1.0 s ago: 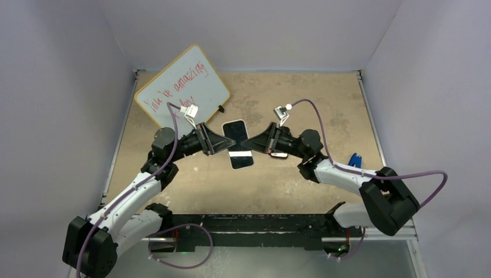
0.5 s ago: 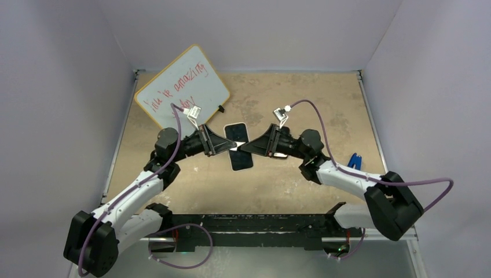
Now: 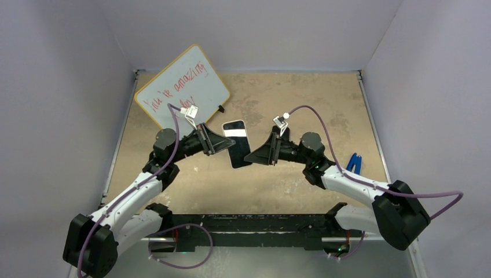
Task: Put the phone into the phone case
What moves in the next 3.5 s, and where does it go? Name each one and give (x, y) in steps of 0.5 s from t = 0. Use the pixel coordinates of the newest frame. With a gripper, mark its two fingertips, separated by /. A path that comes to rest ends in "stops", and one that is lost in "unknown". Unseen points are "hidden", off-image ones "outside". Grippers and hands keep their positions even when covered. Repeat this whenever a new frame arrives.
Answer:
black phone in white case: (237, 144) (235, 141) (232, 144) (239, 158) (246, 162) stops
robot's left gripper: (234, 141)/(235, 141) (231, 138)/(232, 138) (229, 141)/(231, 141) (234, 157)/(236, 157) (245, 158)/(247, 157) (231, 156)/(244, 153) (221, 137)/(238, 139) (206, 125)/(225, 131)
robot's right gripper: (244, 158)/(246, 158) (245, 159)/(245, 159) (245, 159)/(248, 160) (253, 154)/(265, 154) (257, 159)/(271, 158) (261, 158)/(277, 159) (271, 145)/(290, 148) (274, 142)/(292, 145)

